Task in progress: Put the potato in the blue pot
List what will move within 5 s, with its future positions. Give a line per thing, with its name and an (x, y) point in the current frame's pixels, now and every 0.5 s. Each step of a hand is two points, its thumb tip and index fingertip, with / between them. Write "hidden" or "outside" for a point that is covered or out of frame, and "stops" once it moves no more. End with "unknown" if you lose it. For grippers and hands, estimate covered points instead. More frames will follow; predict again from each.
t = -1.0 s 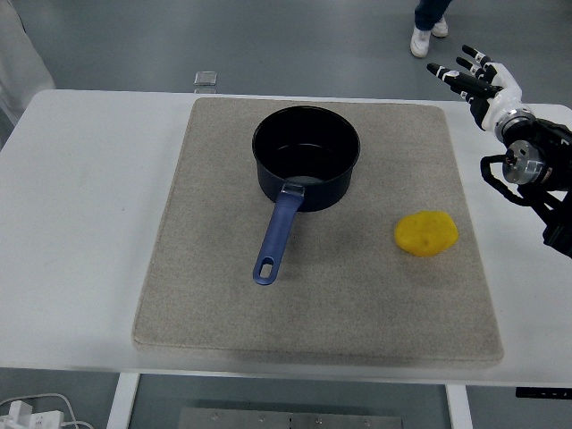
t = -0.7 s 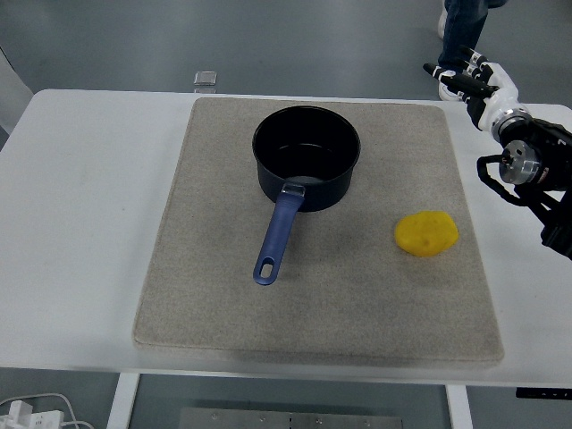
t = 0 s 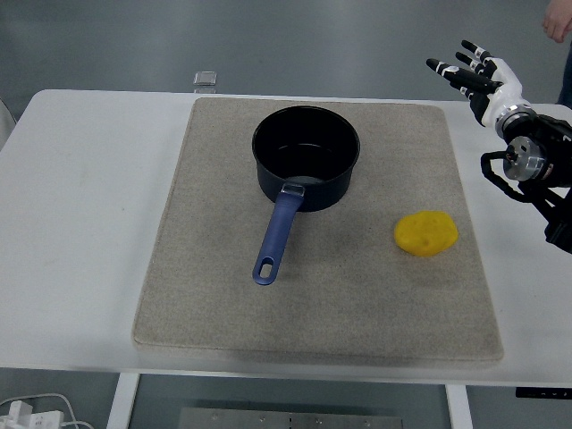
yellow potato: (425, 233) (425, 233) (425, 233) (425, 233) (425, 233) (425, 233) (425, 233) (426, 233) (426, 234) (434, 219) (464, 155)
white and black robot hand: (427, 62)/(462, 42) (426, 65)/(461, 45) (422, 65)/(456, 44) (428, 86)/(457, 48) (462, 165)/(471, 98) (432, 258)/(416, 185) (412, 255)/(397, 188) (421, 261)/(401, 206) (423, 260)/(405, 215) (429, 245)/(411, 200) (457, 184)/(442, 134)

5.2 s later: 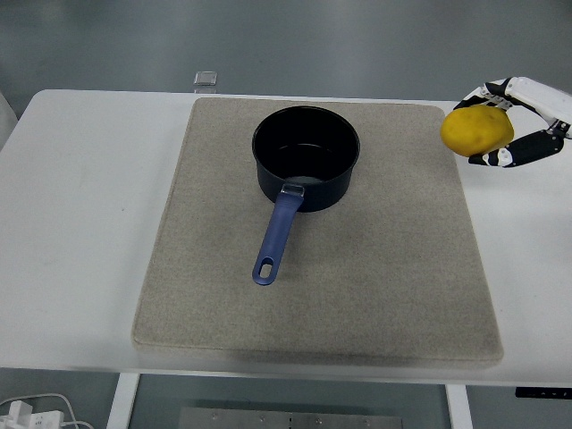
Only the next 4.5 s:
yellow potato: (476, 131) (379, 93) (297, 113) (289, 143) (283, 142) (285, 139) (288, 144) (289, 150) stops
white and black robot hand: (468, 160)/(454, 109) (375, 125)/(353, 73) (299, 142)/(273, 92) (291, 168)/(271, 117) (285, 166)/(265, 118) (287, 164)/(268, 116) (290, 161)/(265, 105) (324, 124)/(315, 69) (380, 64)/(404, 21) (428, 74)/(457, 59)

